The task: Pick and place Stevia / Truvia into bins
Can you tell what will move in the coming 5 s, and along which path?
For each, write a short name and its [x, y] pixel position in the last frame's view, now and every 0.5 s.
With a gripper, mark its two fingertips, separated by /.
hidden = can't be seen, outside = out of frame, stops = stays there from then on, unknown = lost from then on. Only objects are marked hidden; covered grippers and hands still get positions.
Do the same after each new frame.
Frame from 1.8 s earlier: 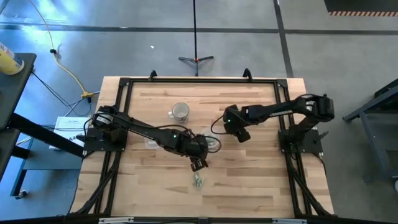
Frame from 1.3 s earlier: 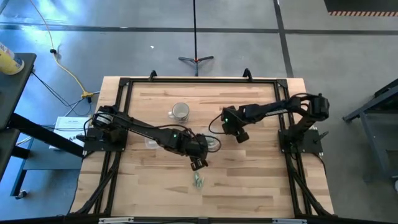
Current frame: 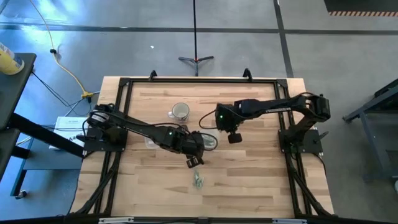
robot's left gripper: [194, 143]/[197, 150] [185, 148]/[187, 155] [181, 153]/[185, 160] [193, 167]/[194, 174] [195, 176]/[190, 182] [201, 170]/[196, 176] [199, 172]/[194, 177] [198, 172]/[196, 173] [208, 159]/[207, 160] [214, 127]/[213, 130] [205, 137]/[203, 145]
robot's right gripper: [225, 129]/[225, 129] [213, 134]/[213, 134] [214, 140]/[212, 134] [230, 163]/[230, 153] [234, 176]/[235, 166] [238, 176]/[239, 166] [245, 176]/[246, 166] [245, 176]/[247, 166] [246, 173]/[247, 164] stops

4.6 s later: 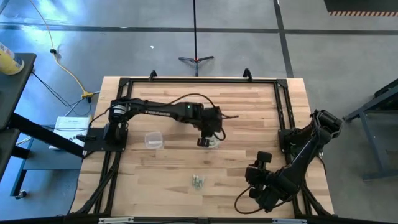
robot's left gripper: [215, 129]/[214, 134] [202, 152]/[199, 160] [197, 182]/[193, 188] [190, 177]/[187, 185] [171, 182]/[171, 189] [167, 179]/[168, 186] [168, 174]/[168, 181] [167, 173]/[168, 180] [168, 173]/[169, 180] [171, 169]/[172, 175] [175, 169]/[176, 175]
robot's right gripper: [247, 173]/[249, 165] [249, 174]/[251, 166] [241, 183]/[241, 174] [227, 187]/[226, 175] [211, 188]/[207, 177] [207, 184]/[202, 174] [205, 183]/[202, 177] [203, 183]/[202, 180] [204, 176]/[204, 176] [214, 147]/[214, 147] [211, 134]/[211, 132]

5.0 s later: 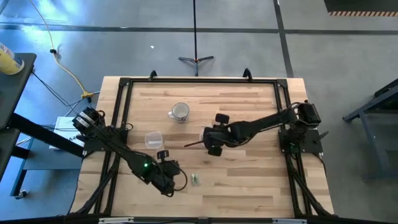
green sweetener packet 4: [195, 180] [195, 180] [195, 180] hidden hidden hidden hidden hidden hidden hidden [209, 138]
robot's left gripper: [175, 169]/[176, 175] [180, 170]/[179, 176] [192, 180]/[187, 186] [195, 179]/[191, 185] [193, 178]/[192, 180] [205, 160]/[204, 161] [211, 136]/[210, 138] [204, 142]/[201, 151] [177, 170]/[176, 179] [166, 173]/[167, 182] [164, 170]/[165, 178]
robot's right gripper: [211, 134]/[211, 132] [217, 157]/[216, 147] [234, 182]/[234, 171] [234, 180]/[234, 169] [236, 179]/[236, 168] [237, 176]/[238, 165] [244, 178]/[246, 167] [237, 176]/[239, 165] [207, 181]/[208, 170] [195, 183]/[198, 172] [198, 183]/[201, 174]

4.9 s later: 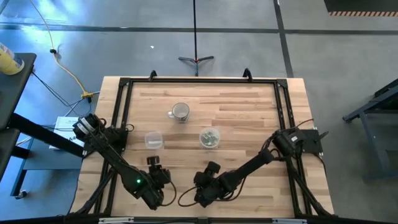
robot's left gripper: [165, 170]/[166, 179] [165, 170]/[166, 178] [166, 169]/[167, 177] [169, 168]/[171, 176] [169, 166]/[172, 175] [170, 165]/[172, 173] [177, 161]/[179, 169] [193, 143]/[193, 152] [178, 121]/[181, 128] [182, 119]/[182, 127] [172, 124]/[170, 132]
robot's right gripper: [197, 183]/[201, 174] [200, 176]/[201, 174] [207, 161]/[207, 161] [212, 141]/[212, 141] [215, 135]/[215, 135] [213, 140]/[213, 134] [221, 151]/[222, 140] [242, 140]/[245, 130] [259, 113]/[265, 105] [258, 124]/[258, 115] [261, 127]/[260, 118]

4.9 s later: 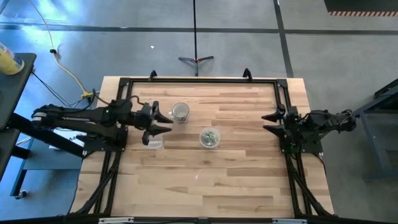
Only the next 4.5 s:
robot's left gripper: [175, 121]/[173, 130] [167, 124]/[165, 132] [162, 123]/[162, 130] [161, 130]/[161, 135] stops
robot's right gripper: [263, 126]/[261, 118] [254, 133]/[253, 125] stops

